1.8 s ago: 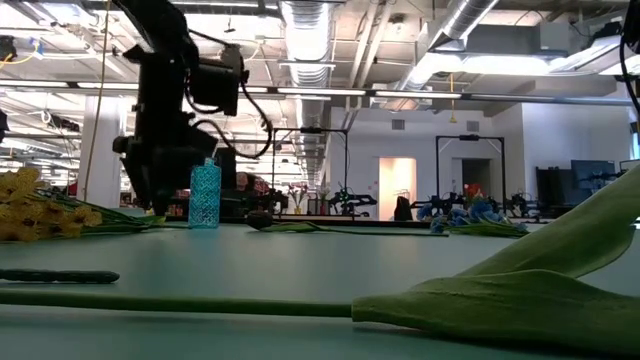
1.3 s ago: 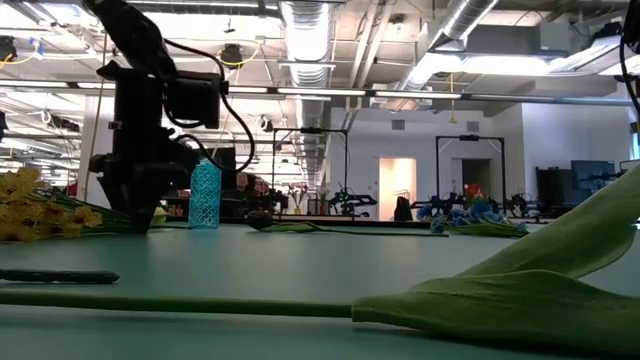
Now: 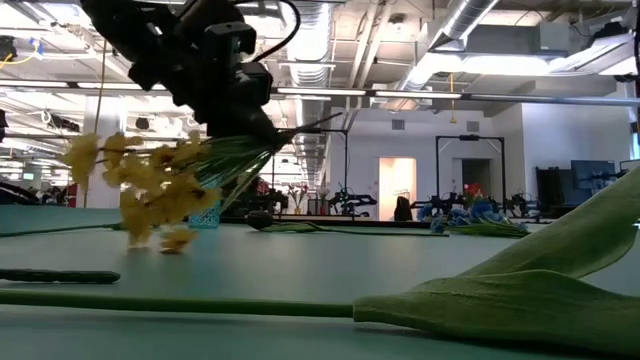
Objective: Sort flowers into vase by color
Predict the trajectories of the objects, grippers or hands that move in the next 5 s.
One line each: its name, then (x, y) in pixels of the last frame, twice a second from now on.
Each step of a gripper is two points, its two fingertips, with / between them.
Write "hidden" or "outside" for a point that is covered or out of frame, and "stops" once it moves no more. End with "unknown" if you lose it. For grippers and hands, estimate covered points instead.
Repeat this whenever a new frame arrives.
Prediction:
yellow flower bunch: (170, 181) (252, 84) (316, 75) (362, 72) (408, 70) hidden hidden hidden hidden hidden hidden
robot's left gripper: (280, 141)/(281, 137) (323, 77)/(323, 73) (381, 66)/(382, 61) (443, 39)/(444, 34) (439, 50)/(441, 45) (438, 48)/(442, 30) (420, 67)/(425, 36) (418, 74)/(424, 44) (416, 86)/(424, 58) (413, 93)/(422, 66) (411, 96)/(421, 70)
robot's right gripper: outside (638, 49)/(584, 46) (510, 3)/outside (452, 51)/(429, 27) (433, 65)/(424, 55) (439, 66)/(435, 62) (479, 28)/(476, 26) outside outside outside outside

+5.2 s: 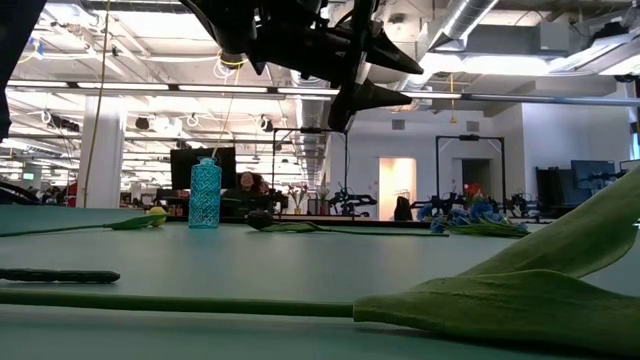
robot's left gripper: (410, 98)/(421, 72) (409, 99)/(420, 74) (409, 100)/(420, 75) (414, 91)/(424, 65) (446, 38)/(456, 8) outside outside outside outside outside outside

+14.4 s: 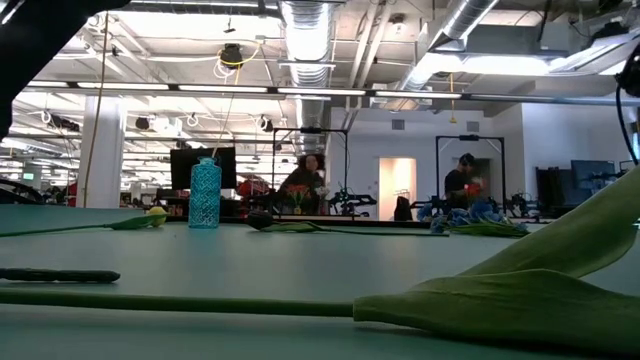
yellow flower bunch: (544, 20) (552, 26) (560, 33) (566, 37) (567, 32) (567, 26) (568, 22) hidden hidden hidden hidden
robot's left gripper: outside outside outside outside outside outside outside outside outside (413, 6)/outside outside

